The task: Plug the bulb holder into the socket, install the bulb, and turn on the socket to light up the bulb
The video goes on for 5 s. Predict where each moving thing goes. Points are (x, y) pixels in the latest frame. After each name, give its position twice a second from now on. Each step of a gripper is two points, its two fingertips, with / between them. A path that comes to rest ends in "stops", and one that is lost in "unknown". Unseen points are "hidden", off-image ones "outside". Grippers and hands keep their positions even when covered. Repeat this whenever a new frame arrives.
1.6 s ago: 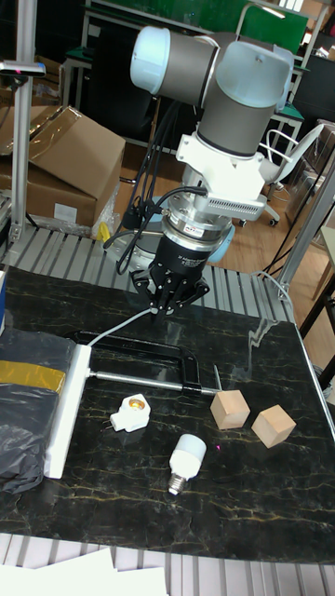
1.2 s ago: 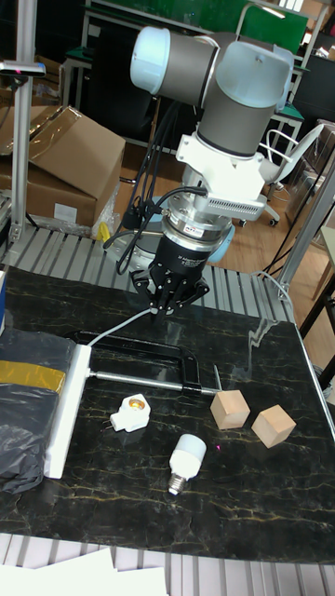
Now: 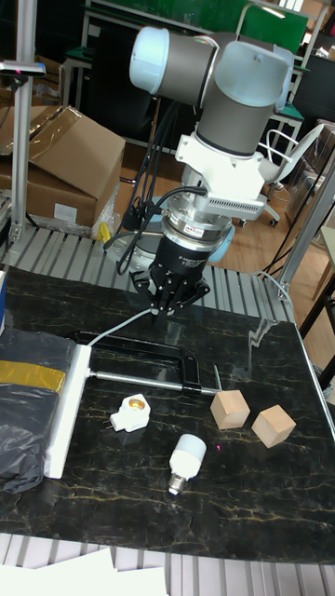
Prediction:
black two-finger gripper: (156, 325)/(160, 326) (157, 327)/(161, 328) (157, 328)/(161, 329) (157, 329)/(161, 329) (157, 329)/(161, 329) (157, 329)/(161, 329) (158, 330)/(162, 330) (160, 332)/(164, 333) (162, 337)/(165, 338) (163, 348)/(167, 348) (164, 349)/(168, 349)

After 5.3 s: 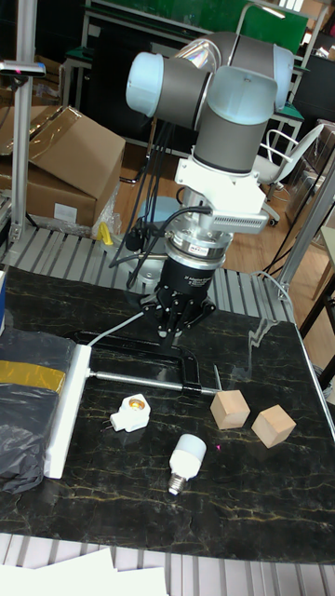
black two-finger gripper: (164, 349)/(168, 350) (166, 347)/(170, 347) (169, 343)/(173, 343) (170, 342)/(173, 342) (170, 347)/(174, 347) (163, 357)/(166, 355) (150, 382)/(155, 367) (144, 402)/(150, 378) (148, 410)/(150, 386) (148, 413)/(148, 389) (143, 413)/(144, 389)

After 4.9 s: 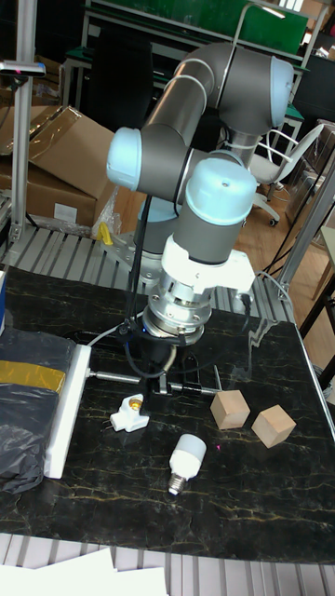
white plug-in bulb holder: (131, 414) (131, 414) (131, 414) (131, 414) (131, 414) (131, 414) (131, 414) (131, 414) (131, 413) (129, 410) (124, 408)
black two-finger gripper: (144, 414)/(146, 390) (142, 413)/(141, 390) (142, 418)/(137, 394) (145, 420)/(138, 396) (145, 420)/(137, 396) (144, 421)/(137, 397) (143, 423)/(136, 399) (142, 424)/(136, 403) (141, 423)/(136, 406) (139, 420)/(135, 404) (133, 418)/(132, 402)

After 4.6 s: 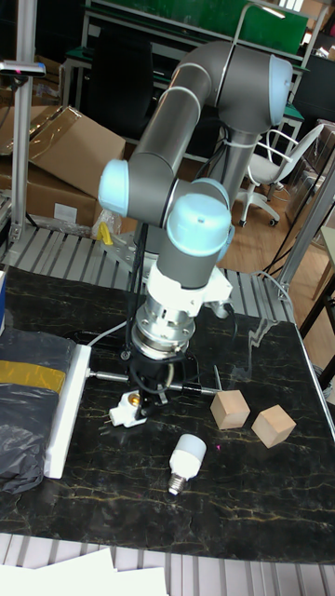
white plug-in bulb holder: (129, 410) (122, 408) (117, 407) (115, 408) (115, 406) (113, 398) (112, 402) (113, 410) (112, 413) (110, 418) (106, 425)
black two-finger gripper: (139, 420)/(135, 404) (132, 418)/(131, 402) (127, 417)/(129, 401) (124, 418)/(127, 402) (124, 416)/(128, 400) (122, 408)/(126, 392) (121, 412)/(125, 396) (122, 420)/(127, 404) (121, 423)/(126, 407) (118, 429)/(124, 413) (115, 436)/(120, 420)

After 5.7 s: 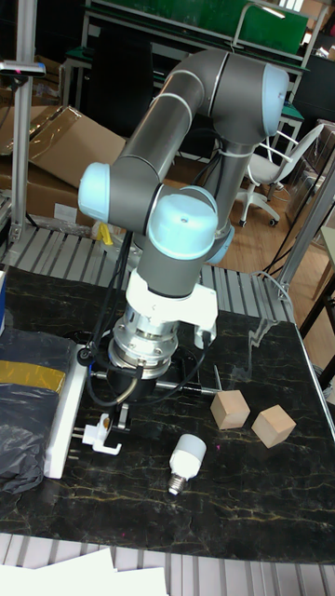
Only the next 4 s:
white plug-in bulb holder: (101, 436) (100, 434) (100, 433) (99, 432) (98, 431) (96, 429) (95, 429) stops
black two-finger gripper: (110, 447)/(116, 430) (109, 445)/(115, 429) (109, 444)/(115, 428) (108, 443)/(114, 427) (107, 442)/(112, 426) (105, 440)/(110, 424) (103, 440)/(109, 424) stops

